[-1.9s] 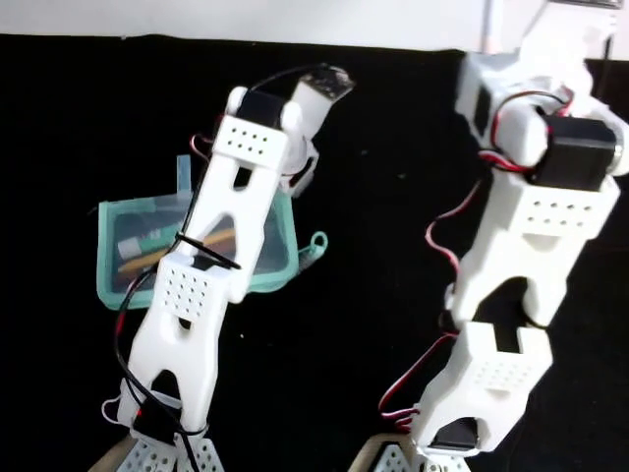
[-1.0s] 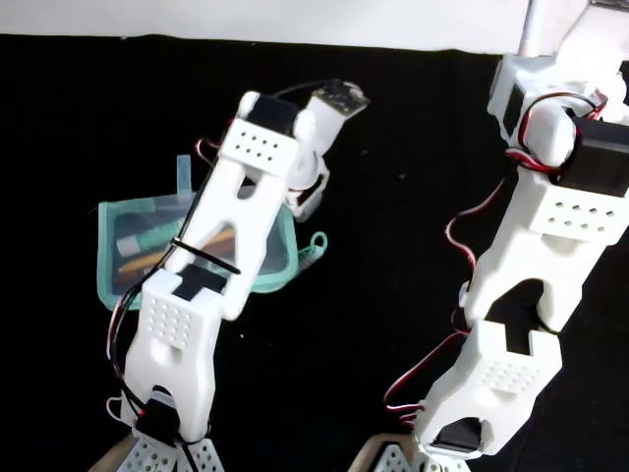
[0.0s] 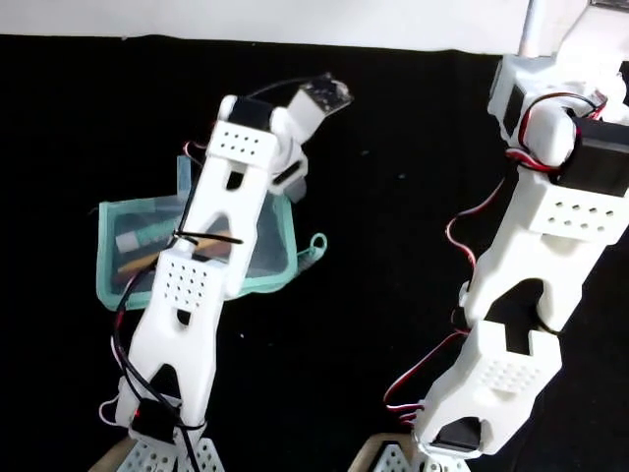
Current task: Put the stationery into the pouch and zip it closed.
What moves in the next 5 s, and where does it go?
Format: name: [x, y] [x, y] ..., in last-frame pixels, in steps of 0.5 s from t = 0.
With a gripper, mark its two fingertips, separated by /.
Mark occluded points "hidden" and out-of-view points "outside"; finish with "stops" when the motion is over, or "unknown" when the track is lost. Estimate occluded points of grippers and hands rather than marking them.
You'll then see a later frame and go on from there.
green mesh zipper pouch: [198, 248] [183, 256] [177, 259] [177, 259] [176, 258] [169, 253] [163, 249] [160, 246] stops
white pen with pink cap: [534, 15] [534, 15] [532, 17] [524, 26] stops
left gripper: [249, 201]/[278, 206] [240, 205]/[257, 211] [235, 202]/[249, 208] [242, 207]/[260, 214] [244, 218]/[269, 229] [239, 219]/[259, 229] [233, 220]/[249, 228] [234, 224]/[253, 235] [246, 234]/[279, 252] [259, 244]/[304, 270] [257, 243]/[301, 265]
right gripper: [517, 75]/[537, 75] [517, 75]/[537, 75] [515, 77]/[534, 77] [506, 86]/[525, 86] stops

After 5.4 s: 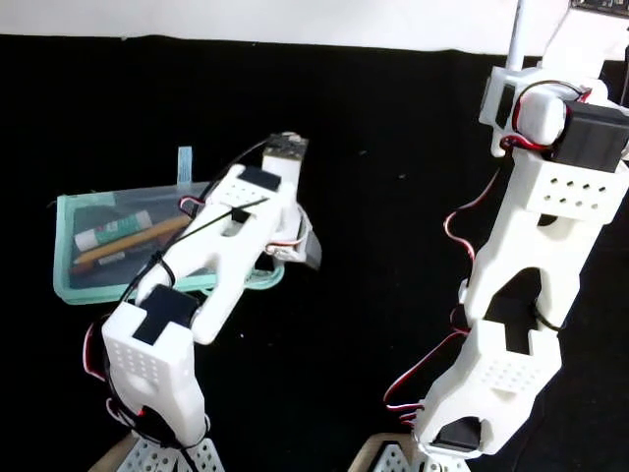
green mesh zipper pouch: [157, 242] [182, 235] [206, 228] [225, 217] [246, 211] [272, 225] [298, 238] [300, 242] [295, 244] stops
white pen with pink cap: [522, 28] [522, 28] [522, 28] [540, 29] [547, 28] [508, 20] [469, 11] [417, 8] [375, 8] [347, 10] [344, 20]
left gripper: [254, 241]/[292, 257] [259, 230]/[283, 241] [264, 218]/[274, 225] [263, 206]/[272, 214] [264, 199]/[273, 207] [279, 212]/[287, 220] [293, 225]/[300, 233] [290, 234]/[297, 243] [286, 238]/[293, 247] stops
right gripper: [503, 88]/[523, 88] [503, 88]/[523, 88] [503, 88]/[523, 88] [519, 90]/[538, 91] [523, 86]/[544, 88] [487, 65]/[510, 67] [451, 44]/[477, 46] [401, 27]/[428, 32] [361, 30]/[389, 33] [337, 35]/[364, 35] [339, 67]/[375, 53]

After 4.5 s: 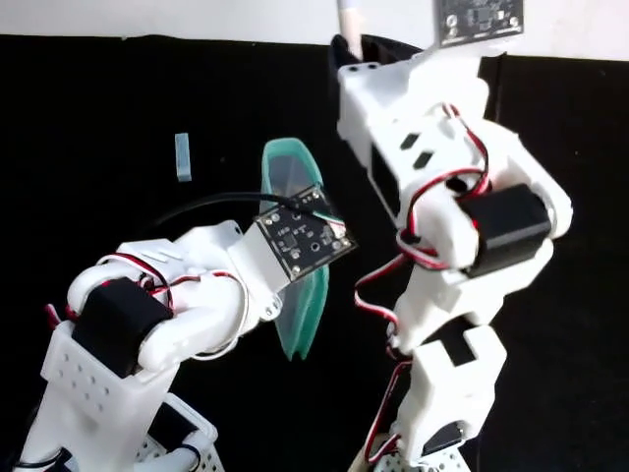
white pen with pink cap: [347, 10] [344, 20] [611, 103] [544, 95] [477, 87] [410, 79] [362, 66] [314, 52] [296, 51] [293, 75] [290, 120]
right gripper: [337, 35]/[364, 35] [339, 67]/[375, 53] [552, 173]/[615, 169] [499, 164]/[553, 159] [446, 155]/[490, 149] [392, 146]/[428, 139] [350, 130]/[380, 122] [307, 114]/[333, 105] [288, 109]/[314, 101] [285, 124]/[311, 117] [281, 125]/[318, 115]

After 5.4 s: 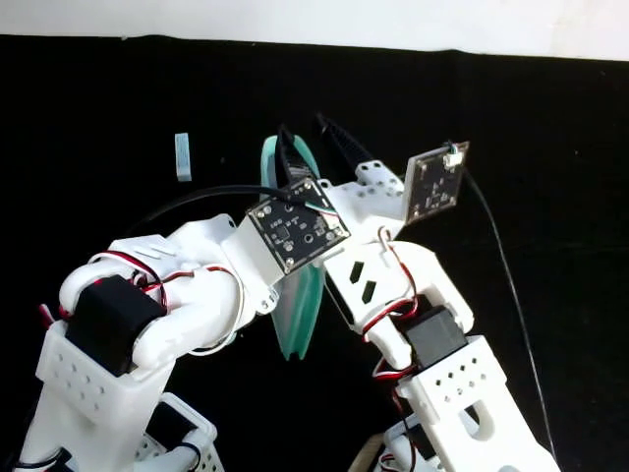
green mesh zipper pouch: [293, 244] [286, 241] [276, 237] [218, 229] [175, 228] [154, 225] [124, 234] [115, 232] [116, 232] [113, 234] [124, 231]
left gripper: [280, 232]/[287, 241] [272, 227]/[279, 236] [260, 221]/[267, 230] [197, 208]/[204, 216] [147, 199]/[154, 206] [114, 197]/[121, 203] [90, 197]/[98, 203] [82, 197]/[90, 203] stops
right gripper: [282, 125]/[318, 115] [308, 145]/[348, 133] [344, 153]/[387, 141] [372, 125]/[413, 120] [362, 87]/[403, 84] [317, 77]/[358, 71] [226, 120]/[262, 108] [183, 141]/[217, 127] [171, 155]/[205, 142] [170, 169]/[202, 156] [168, 171]/[196, 159]

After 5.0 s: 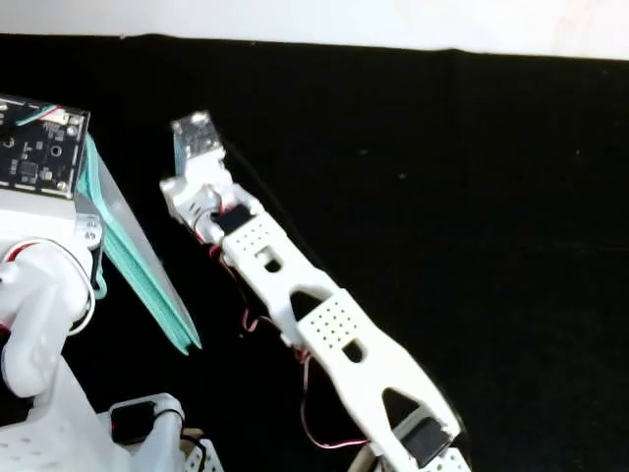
green mesh zipper pouch: [124, 231] [112, 234] [132, 235] [158, 236] [210, 235] [261, 234] [293, 249] [313, 258] stops
light blue eraser: [183, 157] [165, 160] hidden hidden hidden [329, 58] [361, 83] [382, 115] [386, 145] [386, 151] hidden
left gripper: [84, 199]/[91, 205] [84, 199]/[91, 205] [104, 198]/[112, 205] [131, 198]/[138, 205] [184, 201]/[192, 209] [237, 205]/[245, 213] [276, 224]/[283, 233] [299, 236]/[306, 245] stops
right gripper: [168, 171]/[196, 159] [162, 174]/[178, 165] [211, 168]/[228, 161] [257, 156]/[274, 150] [291, 121]/[310, 115] [325, 87]/[346, 81] [357, 115]/[380, 108] [380, 148]/[405, 138] [384, 176]/[412, 163] [381, 185]/[408, 169] [371, 194]/[392, 176]

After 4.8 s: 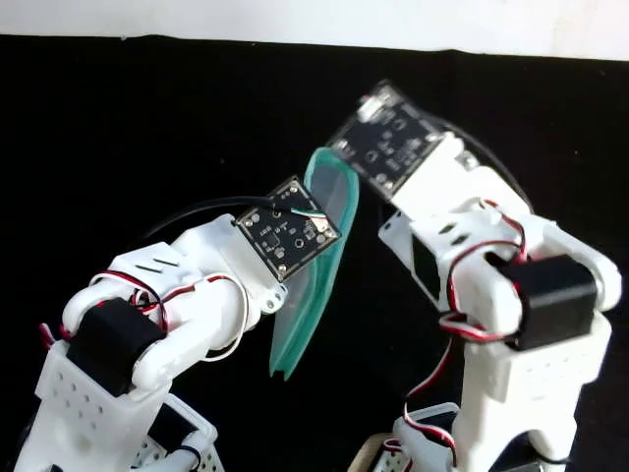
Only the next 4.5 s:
green mesh zipper pouch: [313, 260] [313, 260] [329, 263] [344, 281] [349, 291] [354, 300] [360, 310] [356, 299] [351, 287] [342, 262]
left gripper: [299, 240]/[306, 249] [299, 240]/[306, 249] [331, 237]/[338, 246] [361, 268]/[366, 278] [372, 281]/[376, 291] [384, 294]/[387, 305] [395, 307]/[397, 318] [394, 296]/[397, 307] [390, 284]/[393, 294] [360, 239]/[366, 249]
right gripper: [376, 189]/[401, 171] [362, 203]/[379, 183] [383, 200]/[402, 181] [408, 235]/[429, 213] [413, 246]/[433, 225] [418, 257]/[438, 236] [423, 268]/[443, 247] [433, 270]/[507, 225] [442, 271]/[557, 207] [452, 267]/[564, 210]

